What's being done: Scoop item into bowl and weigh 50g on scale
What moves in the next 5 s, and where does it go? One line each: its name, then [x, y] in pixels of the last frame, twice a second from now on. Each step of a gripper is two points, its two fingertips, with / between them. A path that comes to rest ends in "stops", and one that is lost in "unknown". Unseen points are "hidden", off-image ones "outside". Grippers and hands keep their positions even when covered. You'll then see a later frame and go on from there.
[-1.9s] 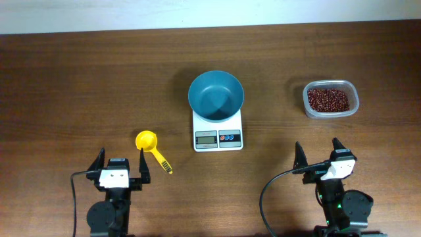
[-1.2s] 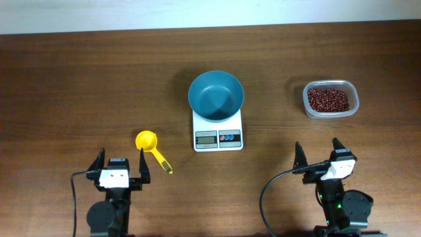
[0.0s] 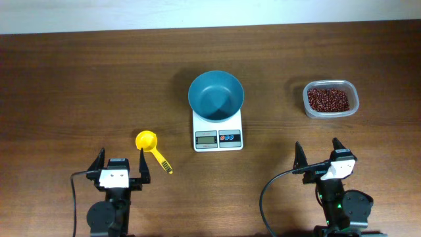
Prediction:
robot's left gripper: [104, 150]/[141, 149] [104, 150]/[141, 149] [104, 150]/[141, 149] [104, 150]/[141, 149] [104, 150]/[141, 149] [104, 150]/[141, 149] [104, 148]/[142, 148] [109, 137]/[151, 148] [101, 129]/[145, 141] [108, 113]/[148, 120] [126, 138]/[159, 139]

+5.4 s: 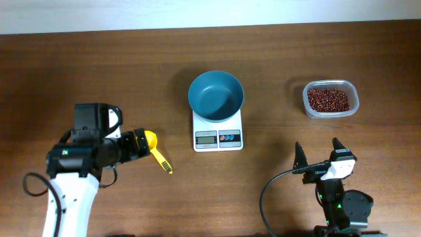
yellow measuring scoop: [152, 148] [152, 148] [152, 148] [152, 148] [152, 148] [152, 148] [150, 153] [143, 144] [152, 165] [154, 176] [154, 181]
robot's left gripper: [113, 153]/[147, 142] [114, 155]/[144, 142] [118, 148]/[146, 136] [123, 153]/[147, 141] [129, 148]/[143, 142] [132, 147]/[143, 142] [139, 151]/[140, 150] [128, 138]/[128, 138] [140, 157]/[140, 157] [140, 188]/[140, 188] [140, 195]/[140, 194]

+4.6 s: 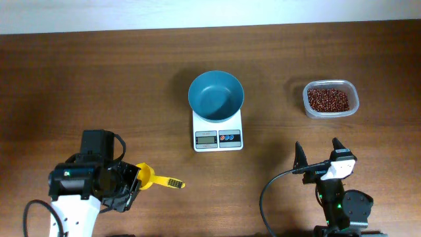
yellow measuring scoop: [155, 178] [154, 182] [159, 178] [165, 174] [170, 170] [170, 170] stops
robot's left gripper: [140, 188]/[140, 188] [140, 195]/[140, 194] [140, 194]/[140, 194] [144, 183]/[144, 183] [158, 179]/[158, 179] [158, 179]/[158, 179] [158, 179]/[158, 179] [157, 180]/[157, 180] [157, 183]/[157, 183] [157, 183]/[157, 183] [160, 179]/[160, 179]
robot's right gripper: [298, 142]/[332, 140] [285, 148]/[311, 141] [260, 192]/[260, 185] [262, 187]/[262, 180] [264, 177]/[261, 181] [268, 140]/[270, 152] [250, 153]/[268, 161] [216, 172]/[230, 172] [195, 168]/[205, 168] [194, 167]/[202, 169] [192, 166]/[198, 168]

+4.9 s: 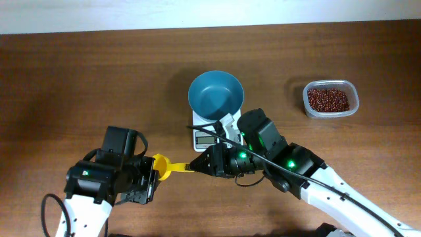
yellow measuring scoop: [170, 167] [172, 166] [173, 164] [174, 163] [173, 164] [172, 165] [173, 164] [175, 163] [175, 163] [181, 160] [219, 164]
robot's left gripper: [159, 180]/[159, 179] [162, 178]/[162, 177] [164, 175]/[164, 175] [164, 175]/[164, 175] [161, 177]/[162, 176] [162, 177]/[162, 177] [165, 175]/[165, 175] [164, 175]/[165, 175] [164, 175]/[164, 175] [162, 186]/[166, 162] [145, 167]/[156, 146]
robot's right gripper: [192, 166]/[199, 168] [191, 164]/[197, 166] [191, 164]/[196, 165] [184, 164]/[187, 165] [183, 165]/[187, 166] [184, 164]/[187, 165] [184, 164]/[187, 165] [184, 164]/[187, 165] [186, 164]/[186, 165] [189, 162]/[189, 162] [217, 147]/[218, 147]

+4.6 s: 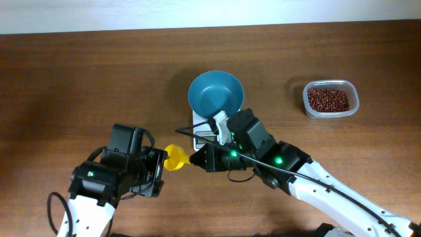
yellow measuring scoop: [182, 159] [229, 165] [275, 171] [322, 178] [326, 196] [332, 201] [342, 188] [351, 174] [355, 169] [355, 166] [357, 165]
robot's left gripper: [162, 181]/[167, 157] [144, 168]/[156, 147] [138, 189]/[158, 158] [136, 201]/[157, 169] [136, 203]/[157, 171] [134, 200]/[155, 169] [148, 160]/[155, 157] [190, 146]/[190, 146] [215, 146]/[215, 146] [220, 141]/[220, 141] [224, 136]/[224, 136]
robot's right gripper: [193, 158]/[193, 158] [229, 153]/[229, 153] [286, 183]/[286, 183] [332, 194]/[332, 194] [361, 215]/[362, 215] [360, 217]/[360, 217] [377, 201]/[377, 201] [364, 189]/[365, 189] [363, 188]/[363, 188] [363, 185]/[363, 185] [364, 184]/[364, 184]

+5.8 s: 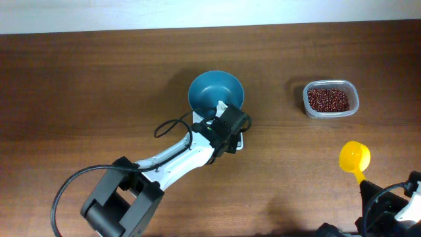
yellow measuring scoop: [357, 163] [357, 163] [357, 163] [357, 162] [357, 162] [348, 146] [339, 131] [342, 113] [340, 108] [337, 104] [335, 101]
robot's left gripper: [225, 136]/[225, 136] [224, 135]/[224, 135] [225, 135]/[225, 135] [224, 137]/[224, 137] [218, 139]/[218, 139] [186, 140]/[186, 140] [147, 124]/[147, 124] [169, 127]/[169, 127] [210, 136]/[210, 136] [221, 133]/[221, 133] [224, 139]/[224, 139]
robot's right gripper: [364, 183]/[364, 183] [364, 183]/[364, 183] [363, 182]/[364, 182] [363, 182]/[364, 182] [364, 182]/[365, 182] [368, 180]/[368, 180] [342, 153]/[342, 153] [338, 121]/[338, 122] [341, 117]/[341, 117] [340, 114]/[340, 114] [335, 108]/[335, 108]

